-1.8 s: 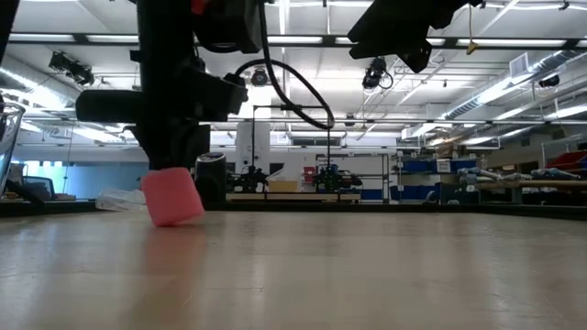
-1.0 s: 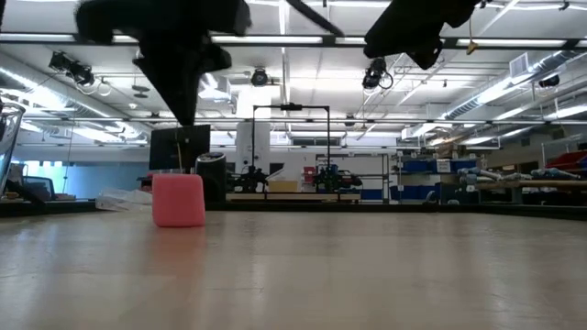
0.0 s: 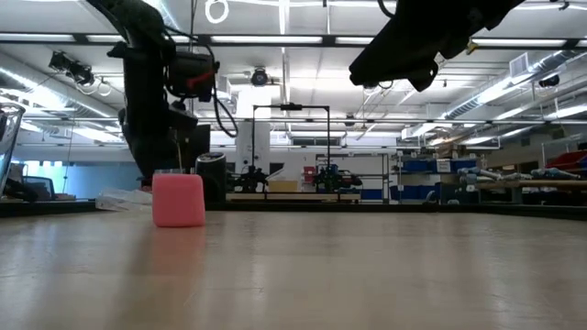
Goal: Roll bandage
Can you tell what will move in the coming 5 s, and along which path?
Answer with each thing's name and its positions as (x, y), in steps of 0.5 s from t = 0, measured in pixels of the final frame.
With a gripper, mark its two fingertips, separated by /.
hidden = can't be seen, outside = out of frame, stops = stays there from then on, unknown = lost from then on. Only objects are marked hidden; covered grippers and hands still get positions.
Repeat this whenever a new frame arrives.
clear plastic zip bag: (134, 201) (132, 201) (129, 202) (190, 199) (282, 162) (303, 171) (304, 194) (310, 204) (319, 204) stops
robot's left gripper: (146, 172)/(149, 180) (143, 185)/(146, 195) (131, 205)/(131, 213) (175, 209)/(175, 209) (283, 144)/(283, 144) (313, 134)/(317, 125) (294, 160)/(300, 159) (287, 187)/(292, 183) (293, 215)/(298, 211) (318, 178)/(318, 178) (310, 172)/(311, 171)
robot's right gripper: (351, 75)/(351, 83) (350, 74)/(350, 81) (347, 70)/(347, 77) (382, 63)/(381, 69) (408, 110)/(409, 114) (374, 133)/(383, 152) (378, 176)/(395, 199) (366, 145)/(377, 168) (367, 144)/(377, 166) (376, 134)/(383, 155) (390, 203)/(405, 214)

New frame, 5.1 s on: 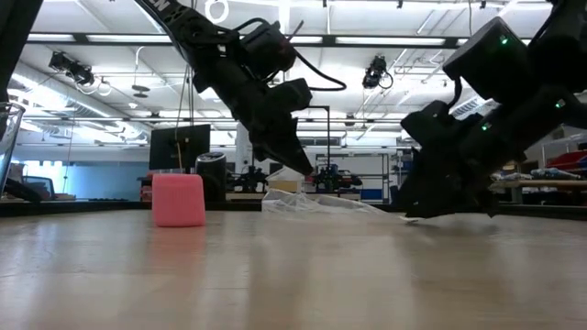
clear plastic zip bag: (323, 204) (314, 205) (322, 198) (344, 186) (350, 194) (357, 201) (359, 203) (352, 169) (347, 127) (347, 119) (346, 128)
robot's left gripper: (310, 172)/(311, 171) (314, 169)/(314, 168) (314, 119)/(314, 119) (295, 101)/(295, 98) (290, 117)/(283, 101) (290, 121)/(285, 105) (290, 121)/(286, 105) (298, 105)/(295, 87) (306, 70)/(297, 48) (307, 51)/(303, 42) (305, 68)/(305, 68)
robot's right gripper: (391, 208)/(406, 219) (385, 228)/(387, 229) (382, 189)/(382, 189) (387, 109)/(387, 109) (385, 76)/(385, 76) (421, 208)/(427, 207) (424, 216)/(424, 216) (404, 126)/(405, 126) (399, 52)/(399, 52) (401, 53)/(401, 53) (402, 54)/(402, 56)

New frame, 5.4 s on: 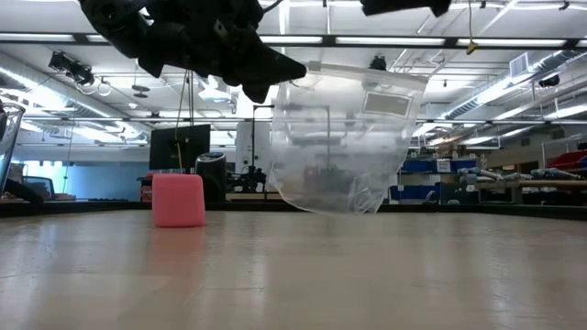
clear plastic zip bag: (345, 138) (346, 135) (347, 133) (347, 134) (342, 139) (335, 146) (339, 144) (337, 146) (333, 136) (332, 109) (332, 82)
robot's left gripper: (304, 69)/(304, 69) (307, 65)/(307, 65) (311, 58)/(311, 58) (310, 64)/(310, 64) (309, 67)/(309, 67) (307, 72)/(307, 72) (308, 68)/(308, 68) (309, 69)/(309, 69) (308, 70)/(308, 70) (309, 68)/(309, 68) (305, 54)/(305, 54)
robot's right gripper: (361, 7)/(364, 17) (327, 17)/(330, 29) (318, 53)/(322, 62) (323, 64)/(324, 65) (335, 71)/(335, 71) (320, 45)/(324, 54) (317, 64)/(319, 68) (322, 69)/(323, 70) (358, 80)/(358, 81) (405, 84)/(405, 84) (462, 74)/(459, 78)

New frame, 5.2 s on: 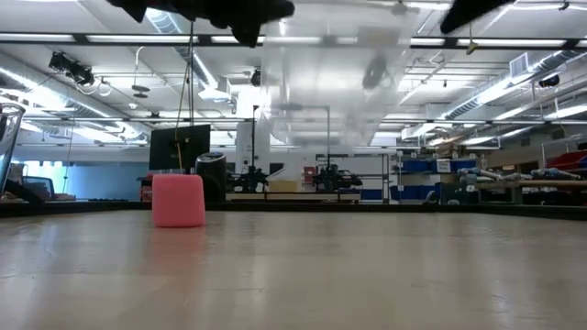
clear plastic zip bag: (332, 72) (329, 49) (326, 27) (321, 16) (324, 14) (334, 15) (331, 13) (287, 14) (272, 13) (271, 17) (296, 76)
robot's left gripper: (293, 11)/(293, 11) outside outside outside outside outside outside outside outside outside (286, 14)/(286, 13)
robot's right gripper: (445, 34)/(445, 39) outside outside outside outside outside outside outside outside outside (334, 16)/(336, 20)

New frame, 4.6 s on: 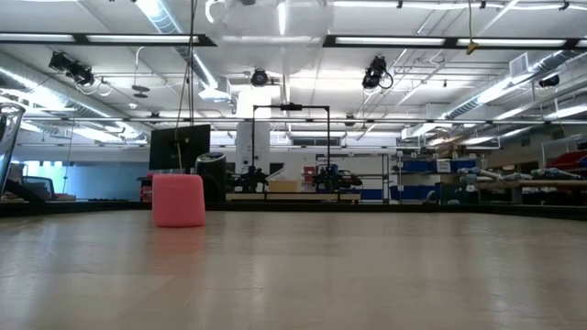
pink bandage roll: (178, 200) (178, 200) (178, 200) (178, 200) (177, 200) (175, 199) (194, 173) (305, 39) (314, 76) (295, 76) (277, 71)
clear plastic zip bag: (271, 17) (302, 91) (271, 125) (256, 136) (258, 137) (264, 136) (269, 136) (275, 137) (263, 126) (237, 98) (220, 81)
robot's left gripper: outside (285, 22)/(285, 22) (261, 66)/(261, 66) (252, 77)/(252, 77) (253, 78)/(253, 78) (255, 74)/(255, 74) (258, 71)/(258, 71) (263, 66)/(263, 66) (266, 61)/(266, 61) (272, 46)/(272, 46) (273, 46)/(273, 46)
robot's right gripper: outside (346, 32)/(348, 36) (366, 52)/(370, 57) (262, 120)/(271, 131) (174, 170)/(205, 180) (163, 189)/(193, 196) (166, 181)/(183, 186) (300, 35)/(310, 36) (311, 74)/(321, 71) (301, 83)/(308, 80) (279, 74)/(288, 84)

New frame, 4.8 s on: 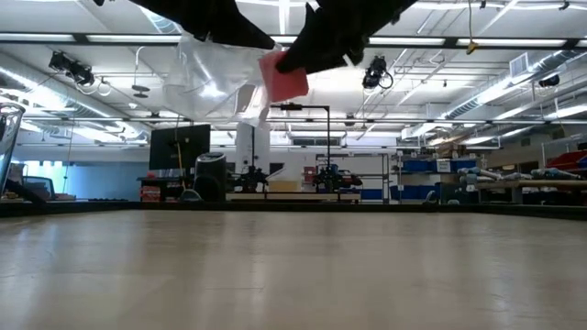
pink bandage roll: (283, 76) (275, 71) (285, 94) (278, 74) (290, 28) (297, 1) hidden (303, 1) (314, 0) (310, 29) (310, 34)
clear plastic zip bag: (222, 82) (223, 85) (241, 100) (233, 84) (240, 59) (247, 38) (254, 33) (270, 40) (303, 44) (318, 47) (327, 22)
robot's left gripper: (274, 43)/(274, 43) (271, 49)/(271, 49) (265, 59)/(265, 59) (270, 47)/(270, 47) (279, 2)/(279, 2) outside outside outside outside outside outside
robot's right gripper: (282, 71)/(290, 76) (269, 54)/(277, 69) (280, 83)/(291, 95) (272, 71)/(280, 86) (274, 34)/(283, 56) outside outside outside/(296, 4) outside/(300, 6) outside outside

